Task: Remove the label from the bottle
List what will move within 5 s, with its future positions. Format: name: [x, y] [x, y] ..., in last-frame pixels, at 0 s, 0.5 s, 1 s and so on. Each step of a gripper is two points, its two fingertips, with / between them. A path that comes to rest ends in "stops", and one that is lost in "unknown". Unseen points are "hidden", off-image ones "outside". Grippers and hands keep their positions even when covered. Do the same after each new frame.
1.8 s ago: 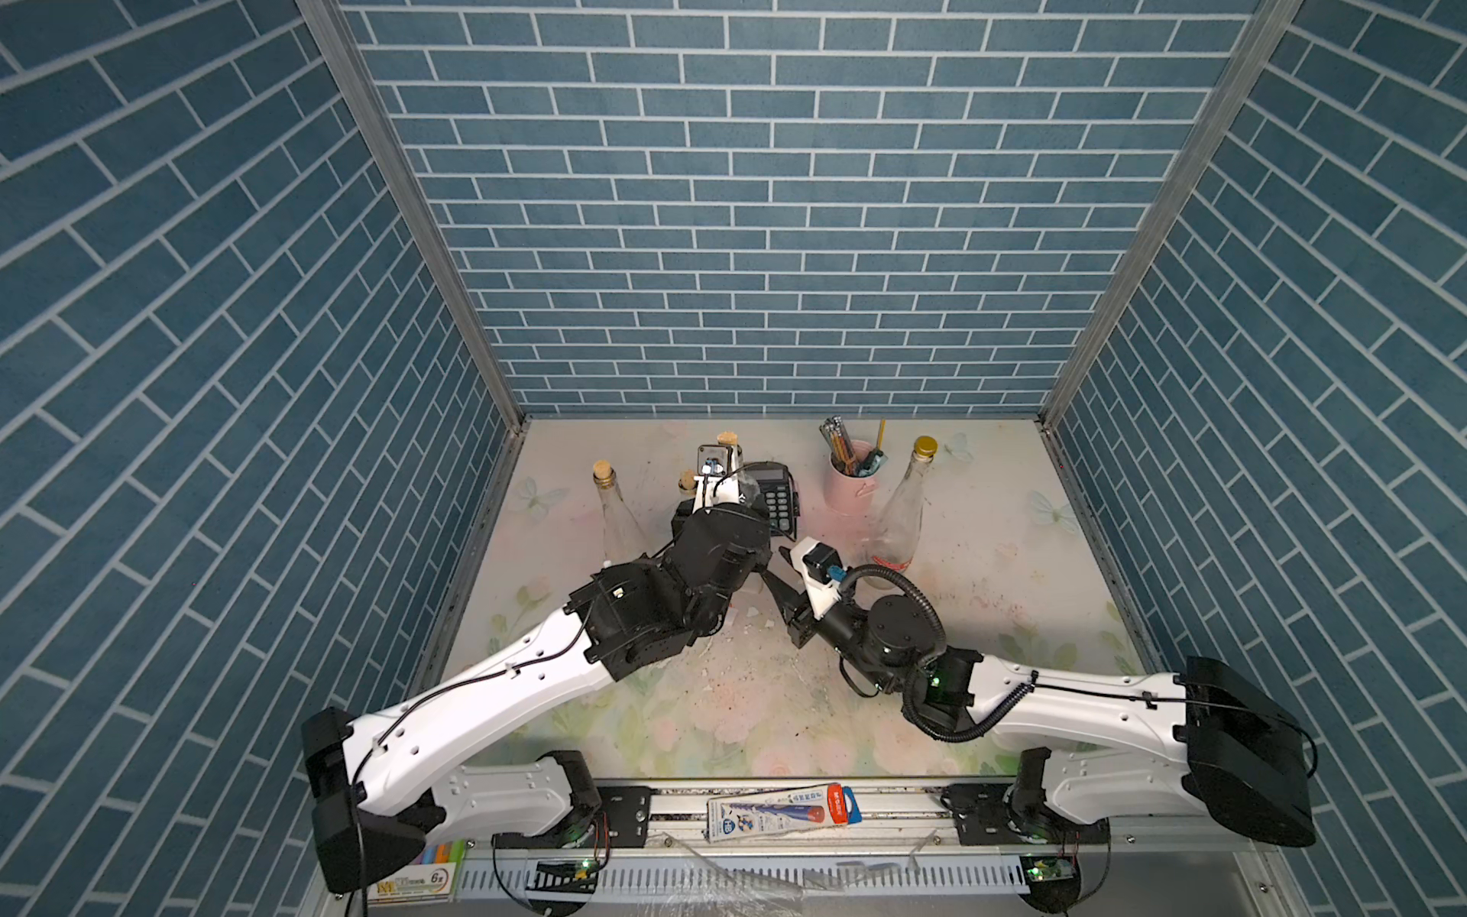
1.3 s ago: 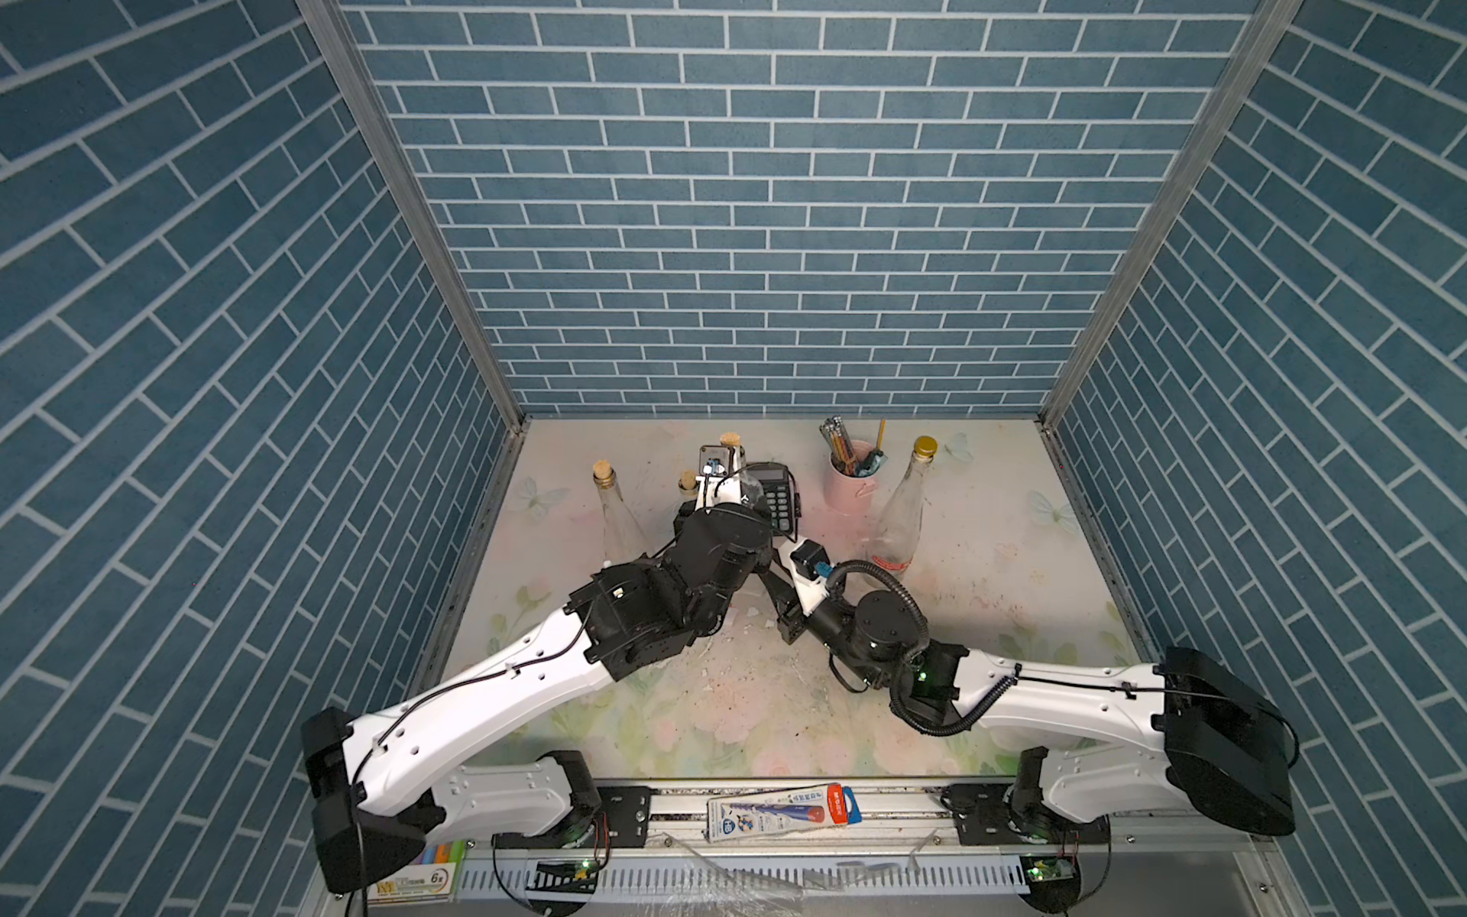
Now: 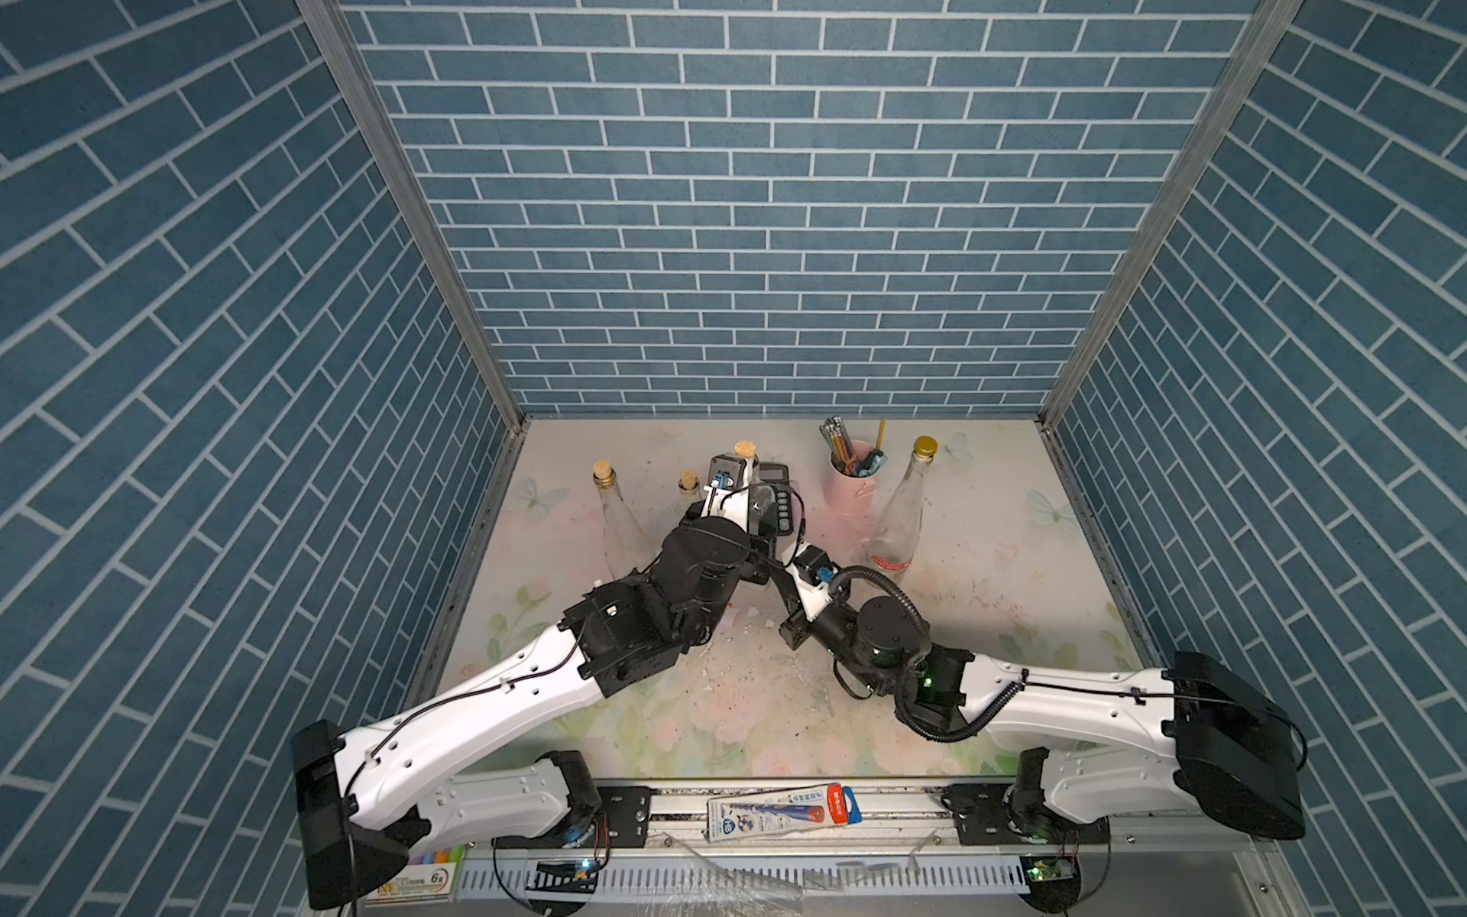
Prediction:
square glass bottle with cork and red label: [756, 516] [765, 521] [754, 519] [734, 514] stops
robot's right gripper: [766, 560]/[767, 560] [777, 565]/[778, 564] [784, 564]/[785, 563] [775, 578]/[808, 553] [753, 563]/[784, 541] [754, 559]/[769, 548] [758, 554]/[764, 549] [755, 555]/[769, 544] [755, 554]/[764, 546] stops

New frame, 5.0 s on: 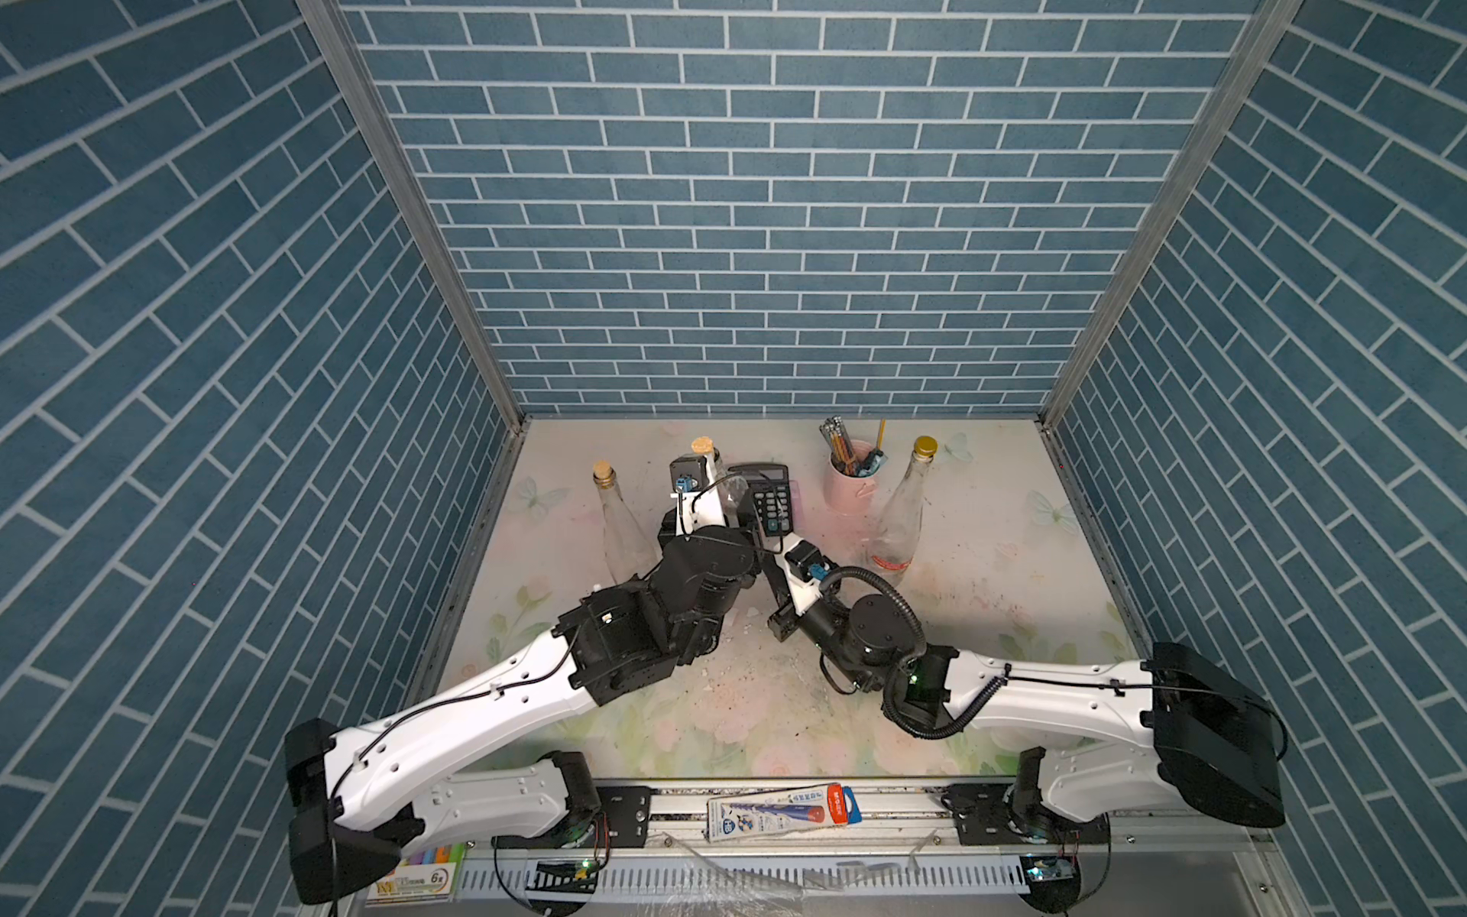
square glass bottle with cork and red label: [729, 514] [738, 515] [748, 517] [752, 520] [747, 525] [743, 520] [739, 519] [735, 518] [737, 519] [749, 524] [760, 530]
robot's left gripper: [707, 497]/[751, 495] [716, 496]/[760, 498] [724, 494]/[768, 499] [736, 505]/[779, 515] [723, 506]/[766, 512] [722, 504]/[765, 507] [719, 504]/[762, 506] [715, 502]/[759, 504] [714, 499]/[757, 500] [728, 501]/[771, 509] [743, 506]/[785, 520]
robot's right gripper: [757, 551]/[758, 550] [762, 550]/[763, 549] [768, 550]/[769, 549] [789, 540]/[789, 540] [783, 575]/[806, 555] [755, 574]/[776, 554] [756, 566]/[771, 553] [761, 558]/[763, 556] [760, 553]/[761, 552] [766, 556]/[767, 555] [791, 556]/[792, 556]

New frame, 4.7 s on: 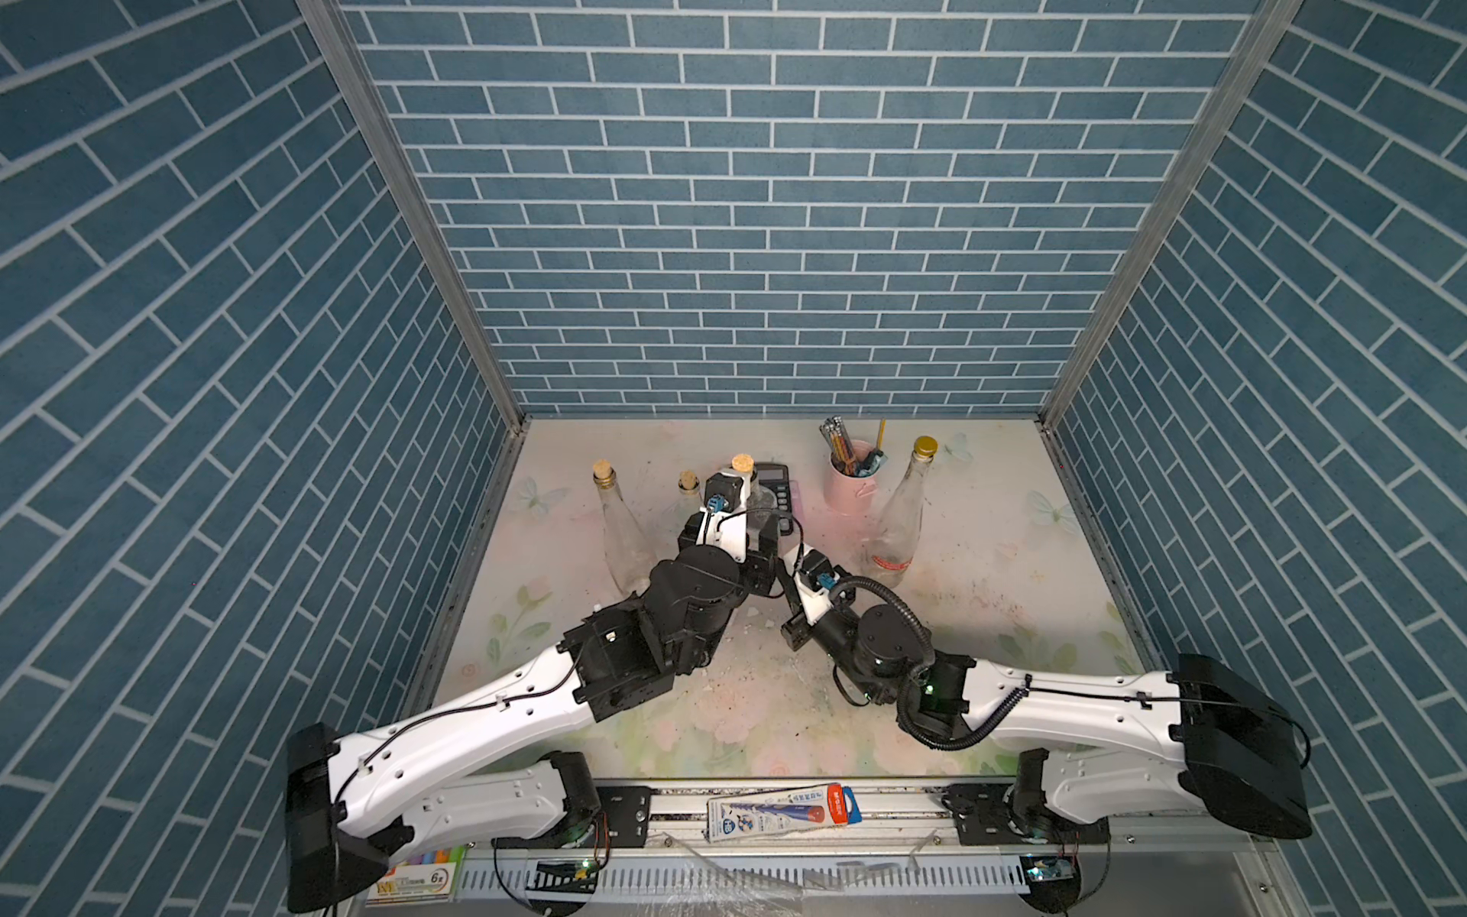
square glass bottle with cork and red label: [756, 527] [763, 532] [759, 534] [745, 534] [737, 532] stops
robot's left gripper: [735, 502]/[778, 513] [744, 507]/[786, 521] [740, 510]/[782, 521] [731, 511]/[773, 521] [720, 508]/[762, 514] stops

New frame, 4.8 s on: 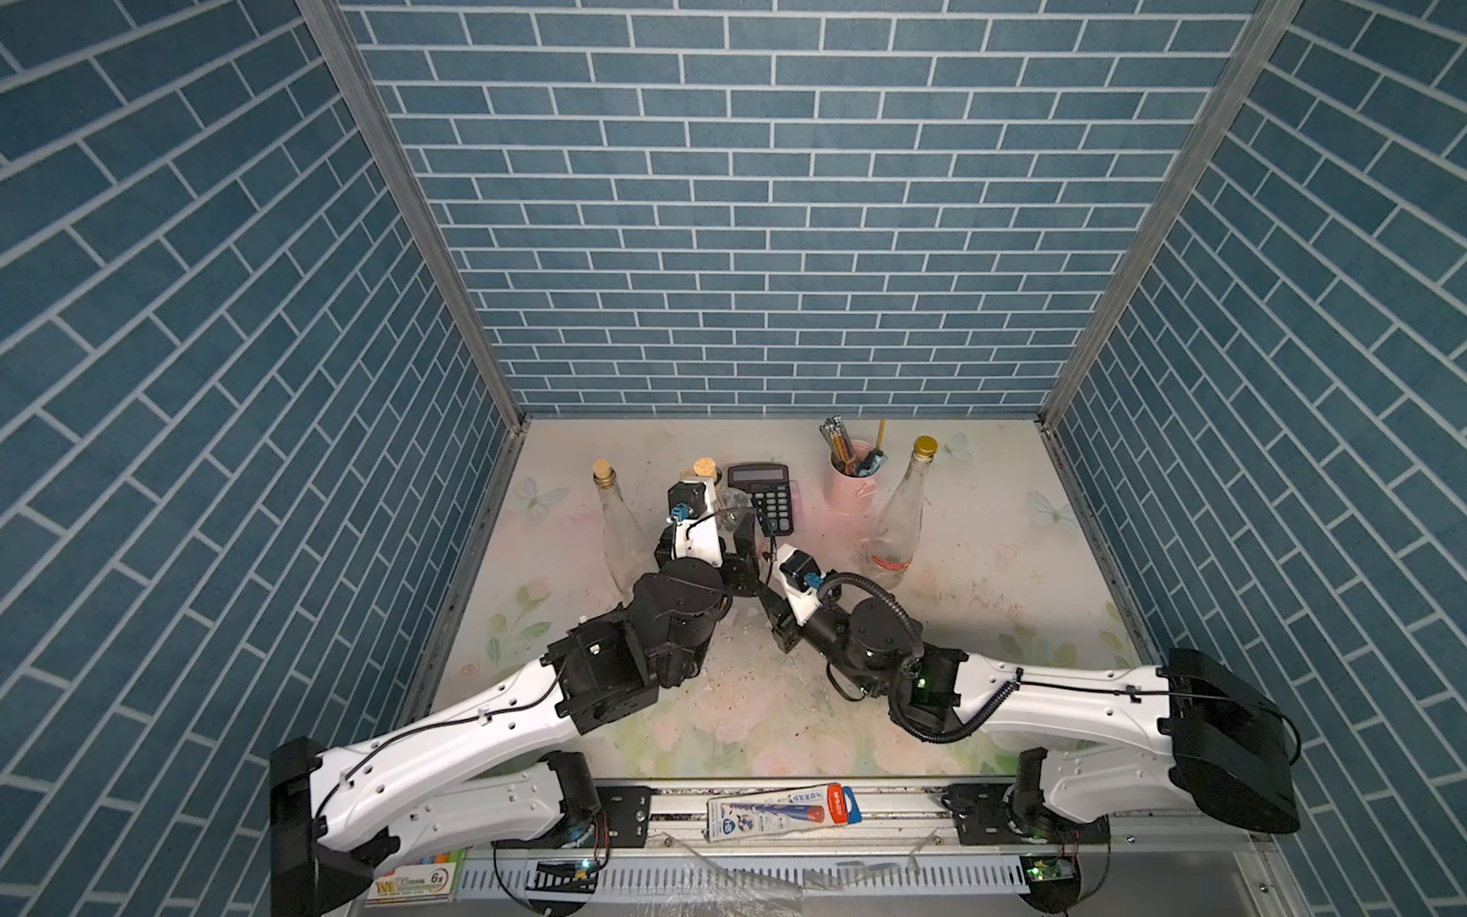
square glass bottle with cork and red label: [729, 530] [726, 528] [724, 527] [722, 527] [721, 527] [729, 529] [745, 536] [757, 545] [774, 557] [785, 558] [791, 563]
robot's left gripper: [708, 508]/[752, 511] [705, 507]/[748, 509] [703, 507]/[747, 508] [699, 505]/[743, 506] [698, 505]/[742, 506] [704, 502]/[748, 505] [725, 509]/[767, 520] [729, 509]/[771, 523] [762, 526]/[799, 551] [770, 512]/[801, 545] [801, 530]/[820, 574]
robot's right gripper: [746, 574]/[763, 557] [751, 562]/[755, 558] [745, 560]/[754, 552] [746, 555]/[747, 554] [745, 555]/[746, 554] [753, 552]/[754, 552] [779, 541]/[780, 540] [801, 565]/[819, 551] [780, 610]/[823, 555] [809, 658]/[839, 592] [804, 660]/[830, 588]

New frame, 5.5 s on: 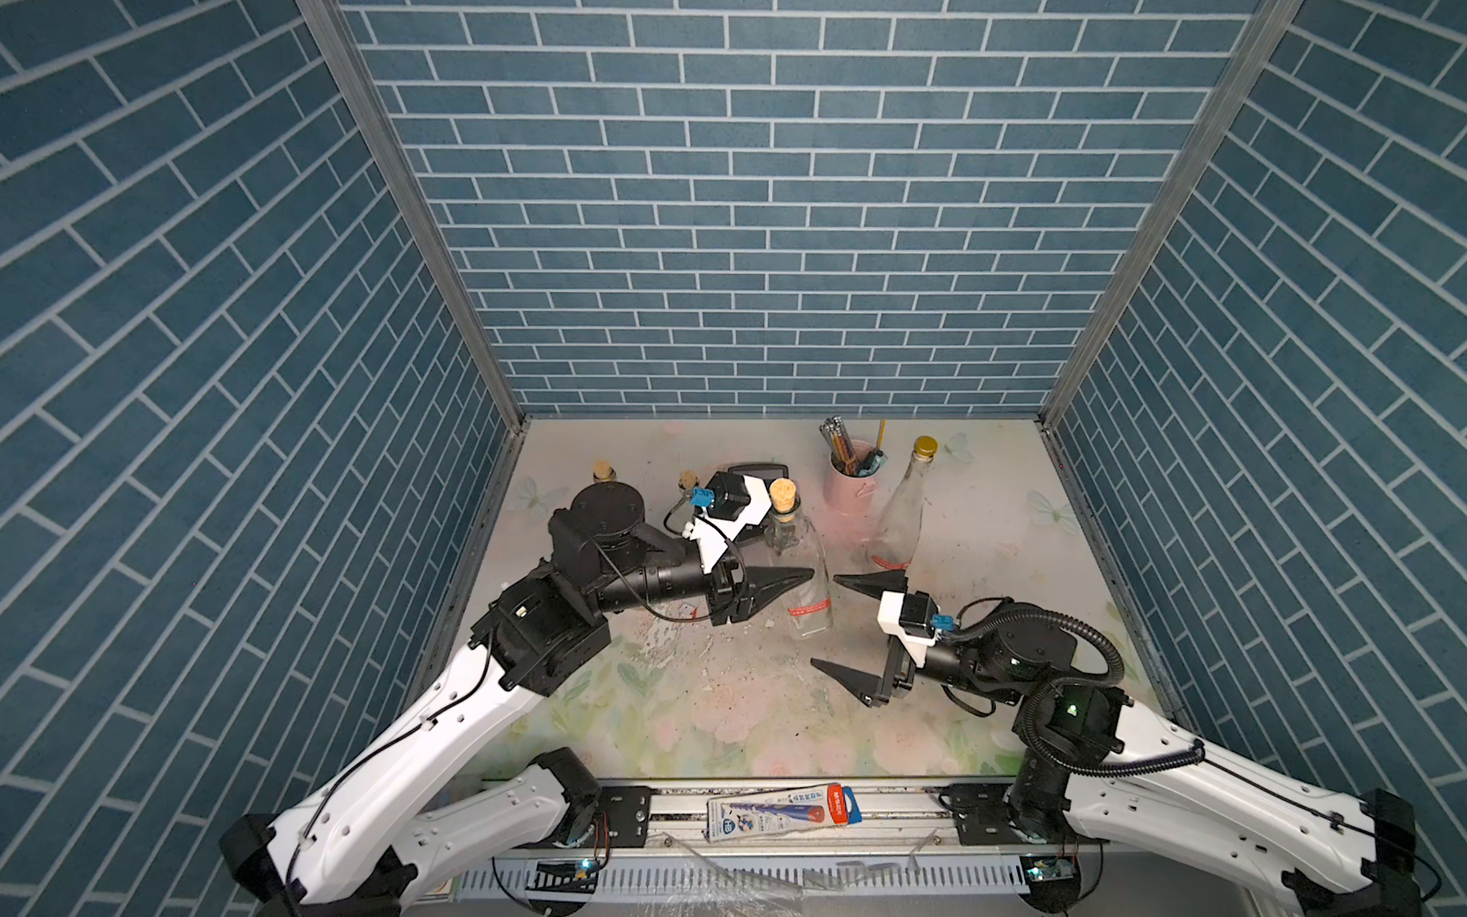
square glass bottle with cork and red label: [798, 569] [794, 571] [789, 572] [782, 566] [780, 563] [778, 557] [777, 559] [778, 576] [779, 592] stops
robot's left gripper: [794, 526]/[811, 570] [796, 529]/[809, 575] [785, 528]/[801, 573] [778, 525]/[796, 569] [775, 521]/[795, 565] [772, 516]/[793, 559] [769, 512]/[791, 554] [778, 538]/[791, 588] [781, 552]/[790, 605] [784, 558]/[788, 614] [785, 561]/[787, 617]
robot's right gripper: [813, 658]/[834, 580] [805, 653]/[827, 577] [798, 655]/[817, 580] [795, 656]/[812, 582] [797, 659]/[812, 585] [799, 661]/[812, 588] [804, 663]/[816, 589] [799, 660]/[815, 586] [796, 665]/[809, 589] [795, 668]/[806, 593] [785, 664]/[789, 614]

